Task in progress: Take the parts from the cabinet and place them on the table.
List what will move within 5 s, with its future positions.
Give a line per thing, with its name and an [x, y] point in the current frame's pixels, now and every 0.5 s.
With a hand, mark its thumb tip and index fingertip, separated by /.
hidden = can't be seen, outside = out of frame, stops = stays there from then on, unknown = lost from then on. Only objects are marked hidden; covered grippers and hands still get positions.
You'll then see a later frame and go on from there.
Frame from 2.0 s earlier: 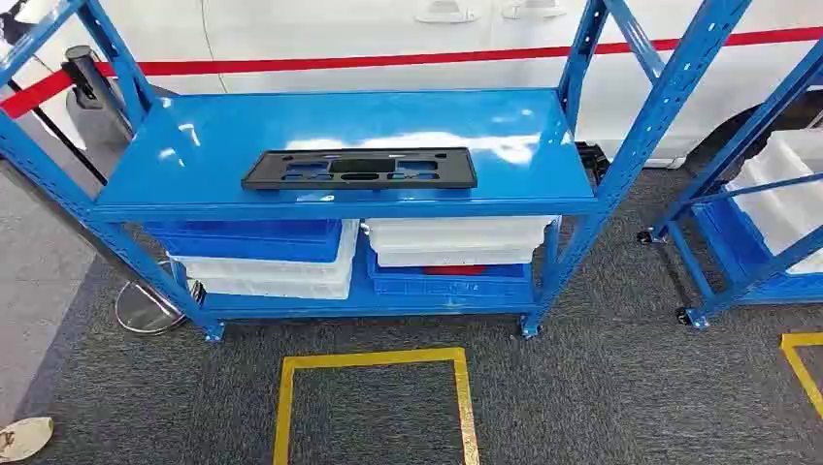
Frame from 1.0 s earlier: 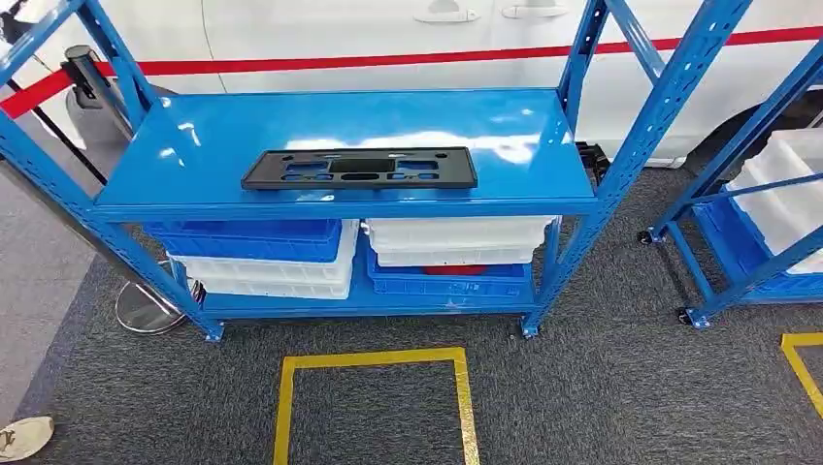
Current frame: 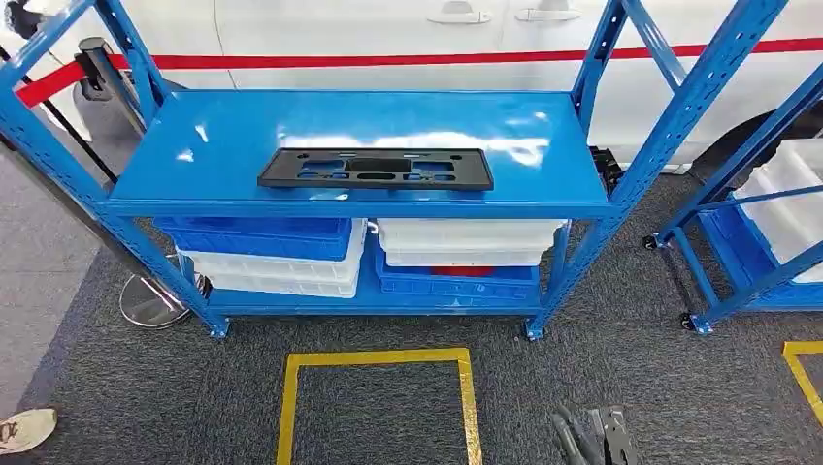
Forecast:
black license plate holder: [377, 168] [371, 167] [393, 166] [388, 168] [410, 167] [403, 169] [423, 173] [410, 189] [432, 204] [416, 225] [426, 243]
right robot hand: [594, 463]/[567, 410] [618, 353]/[576, 295] [688, 358]/[627, 246] [761, 463]/[815, 347] [758, 463]/[813, 367] [751, 463]/[790, 344] [739, 463]/[734, 319] [748, 460]/[700, 302] [752, 462]/[679, 295] [677, 422]/[577, 254] [528, 410]/[471, 243]

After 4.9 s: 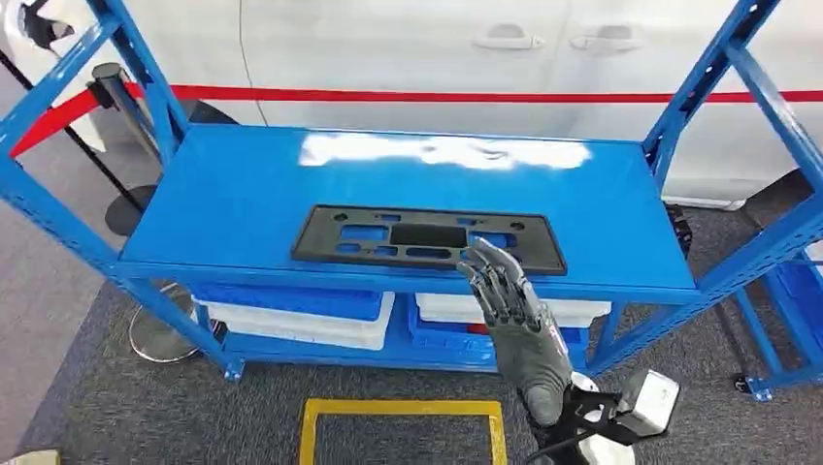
black license plate holder: [430, 239] [412, 259] [415, 273] [406, 280] [402, 285] [394, 286] [413, 273] [436, 265] [476, 239] [533, 195] [579, 175]
right robot hand: [547, 414]/[478, 240] [452, 397]/[440, 253] [401, 379]/[383, 267] [366, 336]/[347, 258] [360, 332]/[331, 261] [370, 328]/[343, 254] [400, 309]/[384, 256] [423, 296]/[415, 260] [446, 286]/[446, 253] [478, 270]/[490, 241] [507, 270]/[530, 242]

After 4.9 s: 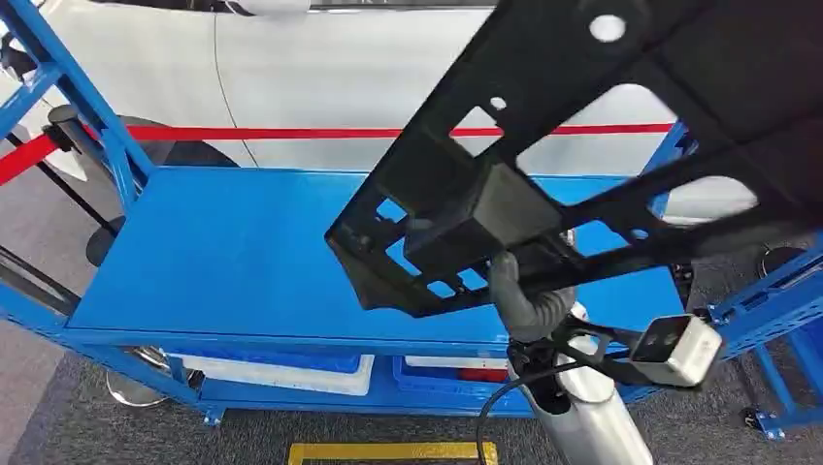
black license plate holder: [579, 161] [582, 232] [589, 315] [604, 424] [597, 451] [563, 458] [551, 459] [548, 459] [551, 458] [553, 456] [563, 449]
right robot hand: [503, 257]/[525, 231] [522, 323]/[551, 285] [541, 391]/[567, 337] [556, 458]/[550, 381] [566, 463]/[563, 420] [569, 463]/[564, 449] [585, 463]/[580, 459] [593, 463]/[590, 462] [596, 463]/[596, 461] [598, 463]/[602, 460] [603, 463]/[610, 440]

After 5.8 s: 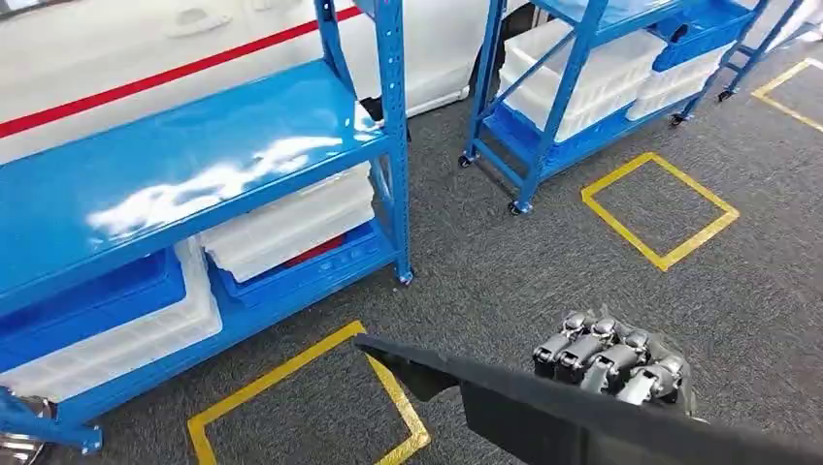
black license plate holder: [579, 437] [568, 445] [557, 453] [560, 446] [573, 428] [585, 411] [604, 401] [543, 442] [528, 429] [572, 373] [534, 315]
right robot hand: [611, 463]/[622, 409] [608, 463]/[618, 428] [605, 463]/[613, 448] [600, 463]/[602, 440] [593, 463]/[587, 413] [585, 463]/[572, 385] [608, 462]/[589, 388] [565, 463]/[561, 434] [546, 461]/[547, 426] [566, 456]/[559, 373] [494, 409]/[514, 344]

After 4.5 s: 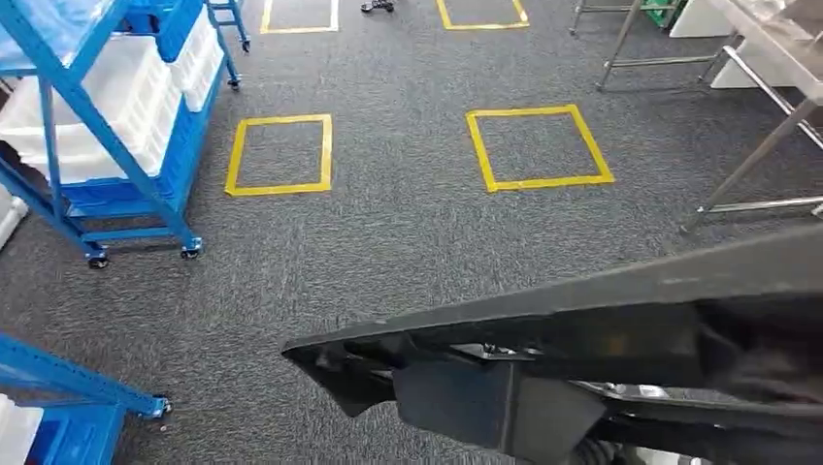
black license plate holder: [572, 373] [534, 315] [478, 283] [474, 280] [521, 279] [576, 339] [587, 335] [570, 348] [571, 373] [585, 392] [590, 406]
right robot hand: [566, 456]/[559, 373] [494, 409]/[514, 344] [467, 344]/[489, 315] [465, 336]/[486, 309] [505, 350]/[532, 317] [541, 435]/[563, 362] [554, 439]/[574, 363] [540, 448]/[557, 375] [544, 461]/[557, 396] [553, 463]/[568, 414] [558, 463]/[574, 428]

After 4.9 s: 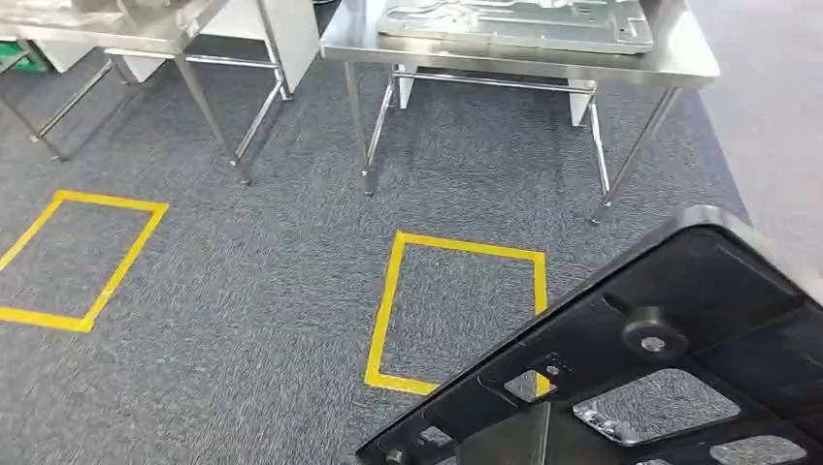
black license plate holder: [592, 405] [581, 414] [576, 419] [574, 424] [574, 428] [578, 429] [591, 424] [596, 423] [583, 431] [571, 440] [547, 416]
right robot hand: [559, 463]/[576, 426] [553, 463]/[566, 435] [547, 463]/[559, 443] [544, 463]/[557, 447] [544, 463]/[557, 449] [548, 463]/[561, 451] [561, 463]/[574, 450] [563, 463]/[576, 450] [551, 463]/[561, 454] [539, 463]/[546, 458] [511, 463]/[521, 438]

